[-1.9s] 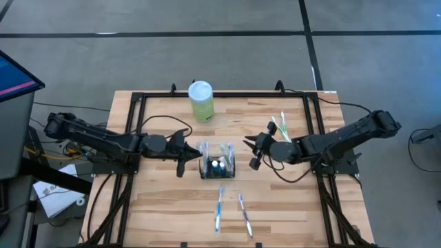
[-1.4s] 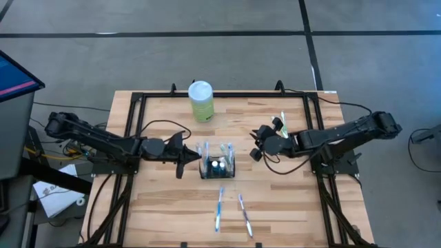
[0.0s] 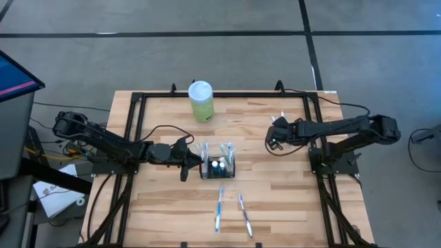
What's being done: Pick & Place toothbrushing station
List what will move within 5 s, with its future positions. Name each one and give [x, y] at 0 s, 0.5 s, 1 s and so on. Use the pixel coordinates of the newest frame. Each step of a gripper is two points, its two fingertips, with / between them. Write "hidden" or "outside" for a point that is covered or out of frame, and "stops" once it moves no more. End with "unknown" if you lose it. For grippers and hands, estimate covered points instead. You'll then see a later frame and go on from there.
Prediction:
green toothbrush: [283, 132] [283, 132] [283, 132] [282, 132] [281, 131] [281, 131] [272, 127] [257, 128] [242, 135] [227, 144] [221, 148]
robot's left gripper: [204, 159]/[204, 161] [203, 155]/[203, 162] [201, 153]/[202, 160] [201, 153]/[202, 160] [201, 153]/[202, 160] [202, 153]/[202, 160] [202, 152]/[202, 159] [202, 147]/[202, 155] [201, 141]/[201, 149] [205, 141]/[204, 149] [212, 137]/[212, 146]
robot's right gripper: [279, 132]/[281, 130] [281, 131]/[284, 129] [281, 133]/[286, 130] [279, 132]/[284, 129] [278, 133]/[282, 131] [279, 131]/[280, 131] [269, 126]/[269, 126] [255, 126]/[256, 126] [240, 139]/[240, 139] [222, 149]/[222, 149] [220, 149]/[220, 149]

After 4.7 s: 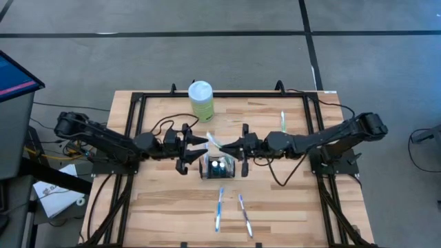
green toothbrush: [221, 148] [221, 148] [220, 148] [218, 149] [207, 151] [203, 155] [201, 158] [202, 158] [205, 162] stops
robot's left gripper: [209, 140]/[208, 149] [218, 138]/[217, 147] [219, 141]/[219, 144] [219, 146]/[219, 147] [207, 146]/[207, 147] [204, 152]/[204, 152] [204, 156]/[204, 157] [203, 157]/[203, 157] [208, 160]/[208, 161] [209, 164]/[209, 164] [209, 165]/[209, 166]

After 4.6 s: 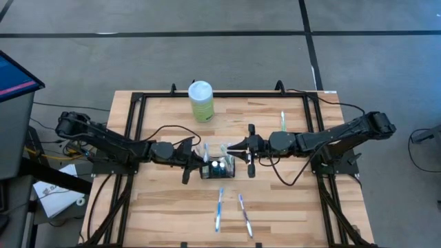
robot's left gripper: [209, 164]/[209, 164] [210, 165]/[210, 166] [209, 163]/[209, 167] [205, 156]/[205, 163] [202, 160]/[201, 167] [201, 162]/[200, 169] stops
robot's right gripper: [227, 152]/[227, 149] [227, 152]/[227, 149] [227, 152]/[227, 149] [228, 153]/[228, 150] [239, 186]/[239, 183] [245, 204]/[245, 202] [243, 205]/[245, 201] [241, 208]/[243, 204] [240, 209]/[242, 205] [238, 211]/[239, 209] [237, 209]/[237, 209]

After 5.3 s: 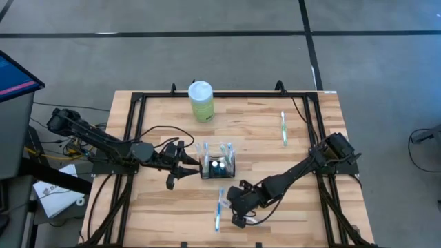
purple toothbrush: [240, 212] [223, 203] [213, 187] [205, 176] [202, 171] [202, 171] [203, 172] [202, 172] [202, 172] [201, 170] [201, 164]
robot's left gripper: [201, 164]/[199, 171] [199, 169]/[197, 176] [197, 171]/[194, 178] [197, 168]/[195, 176] [197, 163]/[195, 171] [199, 166]/[199, 167] [199, 167]/[199, 167] [199, 166]/[198, 169] [198, 167]/[198, 167] [199, 163]/[199, 163] [199, 157]/[199, 158]
robot's right gripper: [231, 208]/[231, 208] [214, 198]/[214, 198] [206, 183]/[206, 183] [200, 170]/[200, 170] [197, 165]/[197, 165] [196, 165]/[196, 165] [198, 170]/[198, 170] [199, 170]/[199, 170] [199, 171]/[199, 171] [204, 171]/[204, 171] [208, 171]/[208, 171]

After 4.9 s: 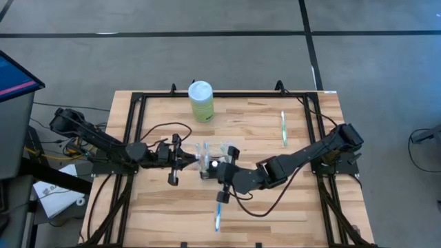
robot's left gripper: [199, 158]/[199, 159] [203, 158]/[203, 158] [208, 161]/[208, 162] [208, 162]/[208, 163] [207, 161]/[208, 164] [203, 158]/[203, 162] [195, 158]/[195, 163] [197, 164]/[198, 168] [196, 182]/[196, 186] [202, 206]/[203, 209] [208, 212]/[209, 215]
robot's right gripper: [207, 170]/[207, 170] [208, 172]/[208, 172] [209, 172]/[209, 172] [209, 173]/[209, 173] [210, 175]/[210, 175] [211, 178]/[211, 178] [219, 178]/[219, 178] [244, 166]/[244, 166] [262, 156]/[262, 156] [266, 157]/[266, 157] [266, 159]/[266, 159]

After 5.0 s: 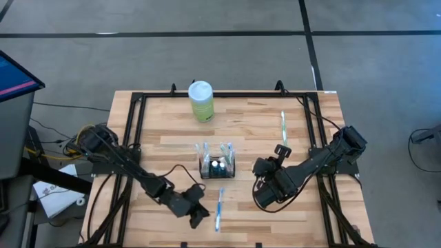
blue toothbrush: [219, 209] [219, 209] [219, 209] [219, 209] [219, 209] [220, 209] [222, 208] [223, 208] [222, 203] [220, 198] [219, 196]
robot's left gripper: [208, 212]/[209, 215] [212, 213]/[215, 218] [214, 214]/[217, 219] [217, 215]/[220, 219] [216, 208]/[220, 212] [217, 208]/[221, 211] [219, 207]/[219, 207] [221, 207]/[221, 207] [221, 204]/[221, 204] [219, 192]/[219, 192] [216, 205]/[216, 205]
robot's right gripper: [266, 159]/[266, 159] [266, 159]/[266, 159] [266, 160]/[266, 160] [267, 162]/[267, 162] [267, 162]/[267, 162] [267, 162]/[267, 162] [267, 162]/[267, 162] [266, 162]/[266, 162] [261, 163]/[261, 163] [259, 175]/[259, 175] [255, 190]/[255, 190]

